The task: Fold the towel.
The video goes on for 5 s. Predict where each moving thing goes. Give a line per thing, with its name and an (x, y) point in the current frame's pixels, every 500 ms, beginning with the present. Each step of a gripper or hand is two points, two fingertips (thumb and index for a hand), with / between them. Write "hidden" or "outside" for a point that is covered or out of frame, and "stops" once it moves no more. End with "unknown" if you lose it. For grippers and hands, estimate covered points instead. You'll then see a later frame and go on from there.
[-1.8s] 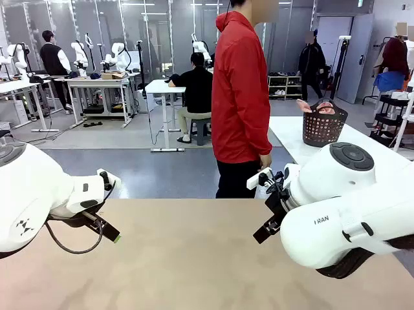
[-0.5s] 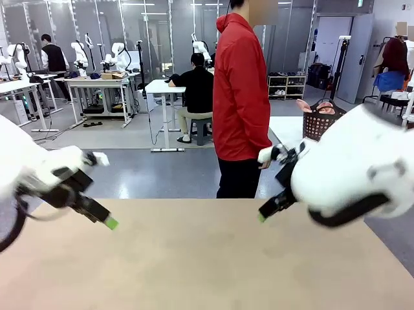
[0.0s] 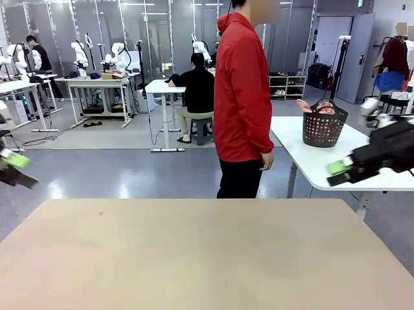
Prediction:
pink towel: (321, 119) (321, 119) (321, 119) (301, 126) (282, 133) (266, 145) (280, 168) (300, 183) (305, 189) (264, 137) (215, 178)
black perforated basket: (324, 125) (324, 125) (324, 125) (304, 133) (284, 140) (267, 153) (280, 179) (300, 192) (305, 194) stops
hand on the left: (272, 165)/(267, 170) (277, 162)/(272, 168) (312, 116)/(316, 123) (287, 119)/(290, 128) (261, 122)/(264, 133) (238, 128)/(241, 142) (249, 143)/(248, 160) (295, 162)/(290, 178) (317, 175)/(311, 188) (250, 114)/(243, 124) (198, 147)/(186, 157)
hand on the right: outside outside (304, 106)/(310, 110) (288, 112)/(294, 116) (271, 119)/(278, 121) (262, 127)/(269, 128) (284, 146)/(293, 146) (309, 159)/(316, 159) (318, 161)/(323, 162) stops
robot's left gripper: (23, 167)/(35, 186) outside outside stops
robot's right gripper: (332, 185)/(333, 171) (407, 198)/outside outside stops

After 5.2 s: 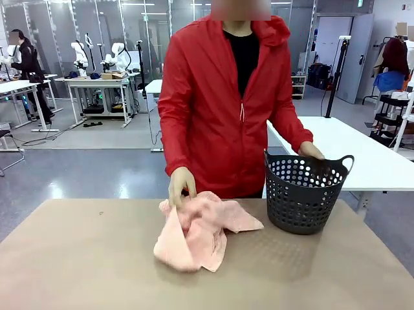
pink towel: (201, 230) (201, 240) (204, 231) (208, 220) (203, 215) (196, 203) (190, 191) (186, 188) (183, 185) (185, 185) (190, 186)
hand on the left: (193, 197)/(179, 207) (174, 200)/(150, 208) (186, 178)/(175, 185) (187, 152)/(180, 160) (185, 146)/(181, 155) (192, 129)/(196, 141) (169, 109)/(177, 123) (135, 140)/(140, 150) (110, 137)/(116, 149) (105, 131)/(110, 146) (112, 130)/(115, 146)
hand on the right: (318, 159)/(324, 160) (230, 151)/(234, 158) (212, 176)/(215, 186) (220, 186)/(228, 198) (216, 177)/(224, 189) (207, 137)/(214, 149) (218, 137)/(218, 149) (235, 136)/(228, 145) (252, 129)/(245, 138) (265, 131)/(259, 141) (273, 132)/(268, 144)

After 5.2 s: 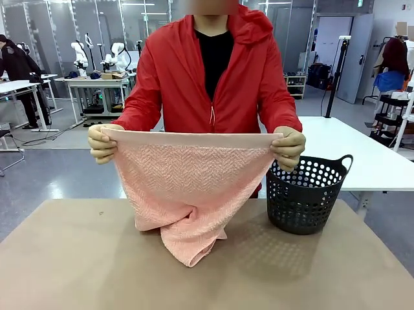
hand on the left: (114, 129)/(116, 143) (111, 129)/(113, 144) (111, 129)/(113, 145) (112, 128)/(114, 144) (112, 128)/(114, 144) (109, 127)/(112, 142) (107, 126)/(109, 139) (106, 126)/(109, 139) (106, 124)/(109, 139) stops
hand on the right: (276, 131)/(272, 143) (279, 130)/(276, 141) (279, 130)/(278, 141) (280, 129)/(278, 139) (280, 128)/(279, 138) (279, 127)/(277, 136) (279, 126)/(276, 135) (279, 125)/(276, 134) (279, 123)/(276, 133) stops
robot's left gripper: outside outside (11, 140)/(17, 101) (10, 140)/(17, 101) (44, 131)/(51, 94) (88, 128)/(99, 94) (115, 129)/(127, 101) (121, 144)/(131, 120) (129, 146)/(129, 145) stops
robot's right gripper: outside (410, 123)/outside (359, 123)/(374, 164) (359, 123)/(375, 163) (323, 118)/(342, 156) (281, 107)/(296, 138) (253, 109)/(263, 137) (250, 127)/(258, 152) (252, 147)/(253, 150) stops

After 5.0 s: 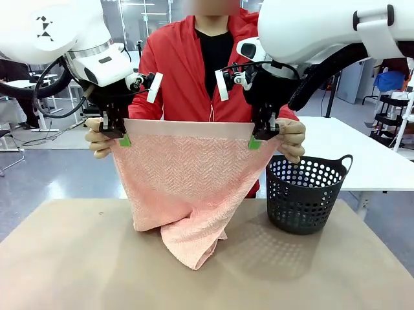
pink towel: (190, 180) (191, 181) (191, 181) (191, 181) (193, 174) (194, 171) (193, 177) stops
hand on the left: (107, 121)/(111, 136) (131, 151)/(134, 166) (161, 183)/(162, 197) (176, 180)/(179, 194) (169, 144)/(172, 157) (144, 111)/(146, 126) (127, 129)/(130, 143) (116, 130)/(119, 142) (107, 126)/(108, 138) (106, 117)/(102, 133) (107, 118)/(108, 131)
hand on the right: (278, 121)/(275, 130) (265, 146)/(263, 159) (251, 175)/(243, 188) (252, 175)/(243, 188) (247, 134)/(240, 144) (245, 105)/(239, 113) (251, 114)/(245, 123) (245, 111)/(239, 119) (247, 112)/(243, 120) (275, 119)/(282, 133) (275, 120)/(273, 129)

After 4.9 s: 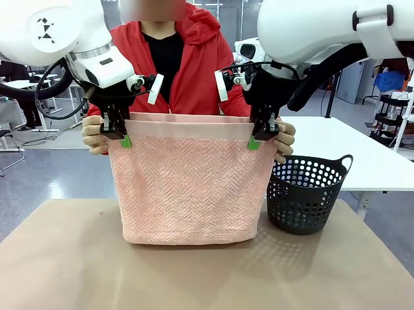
hand on the left: (107, 118)/(108, 130) (108, 117)/(110, 131) (110, 116)/(112, 131) (111, 114)/(114, 129) (112, 112)/(114, 128) (110, 112)/(113, 127) (107, 112)/(110, 126) (107, 112)/(111, 125) (106, 112)/(110, 125) (114, 141)/(118, 155) (135, 208)/(141, 223)
hand on the right: (275, 120)/(274, 130) (276, 119)/(273, 127) (279, 118)/(274, 125) (281, 116)/(276, 124) (281, 115)/(276, 125) (281, 113)/(276, 123) (281, 111)/(276, 120) (281, 110)/(276, 119) (280, 110)/(275, 118) (269, 139)/(264, 150) (246, 208)/(239, 225)
robot's left gripper: (128, 146)/(129, 145) (126, 150)/(130, 140) (121, 141)/(126, 128) (103, 116)/(111, 84) (107, 123)/(115, 91) (121, 127)/(128, 99) (133, 139)/(137, 125) (131, 139)/(134, 131) (132, 135)/(132, 134) stops
robot's right gripper: (252, 148)/(252, 149) (251, 146)/(252, 151) (253, 127)/(259, 147) (267, 86)/(273, 118) (264, 93)/(271, 127) (254, 100)/(260, 129) (256, 120)/(259, 136) (255, 127)/(257, 135) (256, 130)/(256, 132) stops

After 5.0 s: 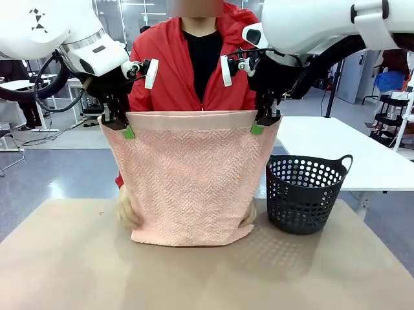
pink towel: (191, 175) (191, 171) (192, 168) (193, 158) (192, 152) (192, 147) (192, 153) (192, 152) (192, 152) (194, 147) (189, 141)
hand on the left: (135, 208)/(141, 223) (139, 202)/(143, 218) (141, 193)/(145, 209) (138, 157)/(140, 172) (123, 130)/(124, 144) (105, 107)/(105, 120) (104, 114)/(108, 128) (106, 115)/(111, 129) (107, 114)/(113, 127) (111, 112)/(117, 124) (106, 116)/(116, 126)
hand on the right: (246, 208)/(239, 225) (250, 196)/(245, 210) (260, 176)/(254, 189) (263, 139)/(258, 152) (268, 118)/(267, 128) (274, 102)/(278, 108) (275, 112)/(274, 122) (274, 113)/(271, 123) (274, 113)/(270, 123) (273, 107)/(270, 117) (268, 107)/(260, 116)
robot's left gripper: (132, 137)/(132, 136) (132, 137)/(132, 136) (132, 137)/(132, 136) (132, 137)/(132, 136) (132, 137)/(132, 136) (132, 137)/(132, 136) (132, 137)/(132, 136) (132, 136)/(132, 135) (129, 142)/(133, 127) (118, 119)/(120, 102) (54, 70)/(47, 55)
robot's right gripper: (255, 132)/(255, 133) (255, 132)/(255, 133) (255, 132)/(255, 133) (255, 132)/(255, 133) (255, 132)/(255, 133) (255, 132)/(255, 133) (255, 132)/(255, 133) (255, 131)/(255, 132) (254, 121)/(257, 138) (263, 99)/(264, 118) (335, 40)/(326, 60)

